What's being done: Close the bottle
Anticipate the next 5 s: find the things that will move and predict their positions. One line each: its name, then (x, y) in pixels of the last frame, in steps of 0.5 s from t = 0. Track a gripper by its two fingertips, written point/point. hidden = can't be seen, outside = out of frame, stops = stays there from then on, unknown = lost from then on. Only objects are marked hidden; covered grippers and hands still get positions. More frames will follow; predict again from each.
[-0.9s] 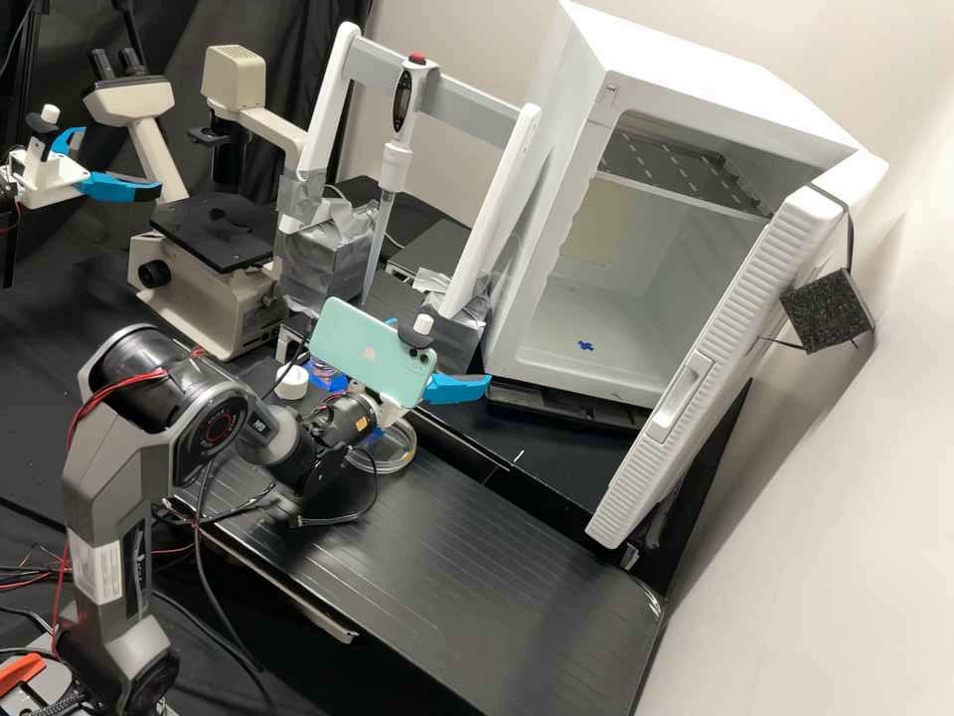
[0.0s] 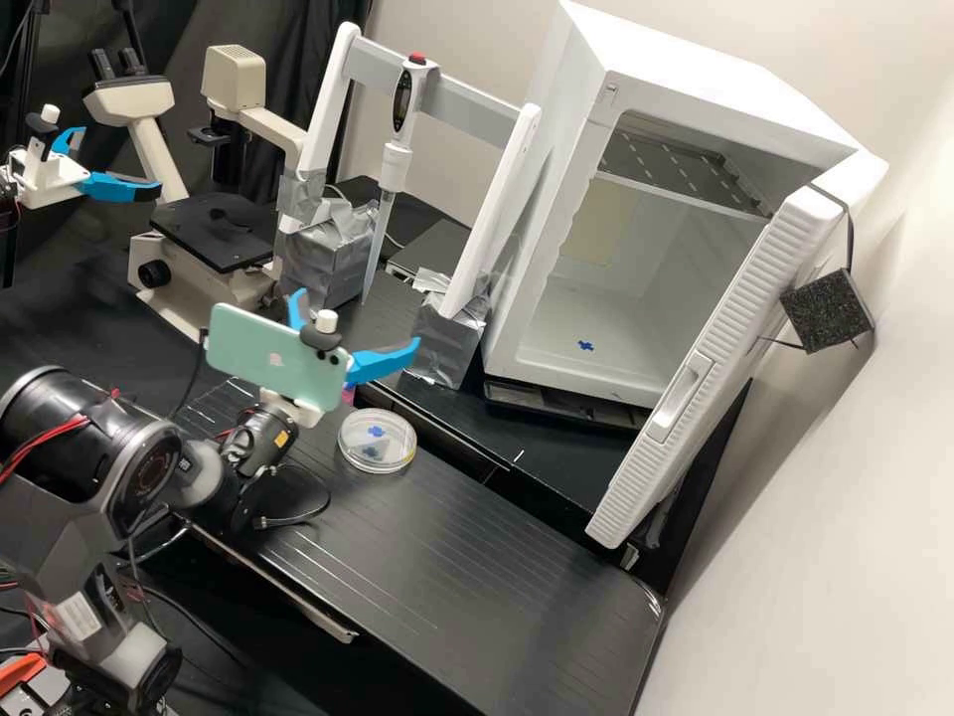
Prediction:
white bottle cap: hidden hidden (292, 382) (292, 382) (294, 381) (296, 380) (297, 380) (298, 380) (315, 365) (322, 325) (326, 337)
robot's right gripper: (412, 346)/(295, 297) (346, 373)/(222, 341) (363, 393)/(242, 356) (334, 376)/(306, 366) (312, 366)/(282, 357) (312, 366)/(282, 357) (316, 368)/(287, 359) (317, 369)/(288, 359) (338, 355)/(309, 344) (344, 316)/(315, 306) (348, 327)/(321, 318)

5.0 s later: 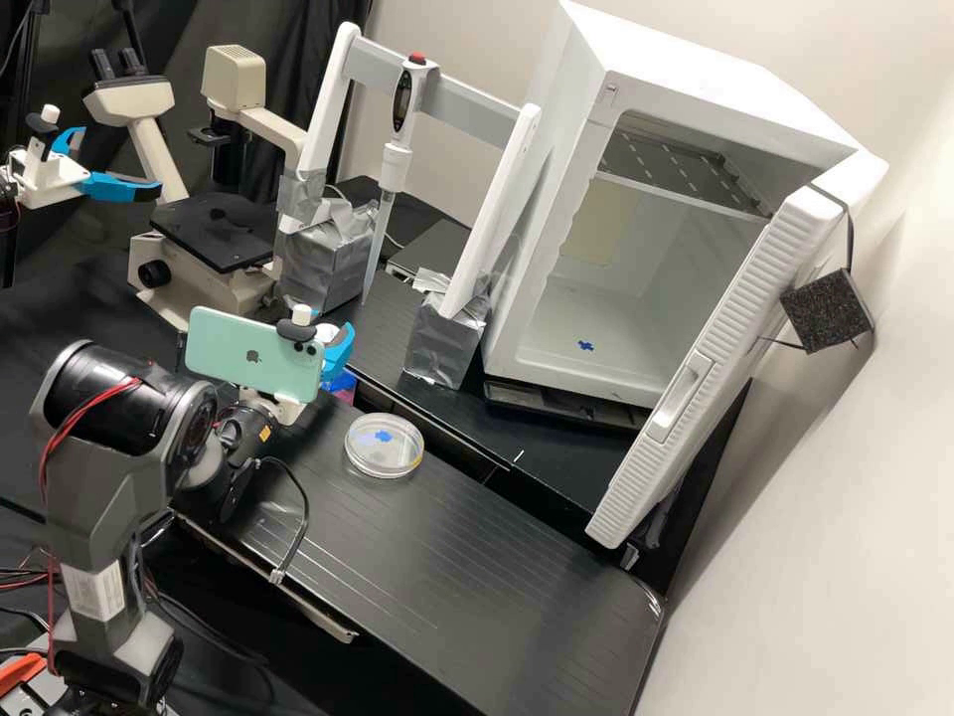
robot's right gripper: (348, 327)/(321, 318) (351, 330)/(323, 321) (358, 338)/(331, 328) (349, 334)/(321, 325) (338, 331)/(310, 321) (351, 330)/(323, 321) (353, 330)/(325, 320) (355, 335)/(327, 325) (343, 332)/(316, 322) (348, 339)/(321, 330) (387, 362)/(273, 322)

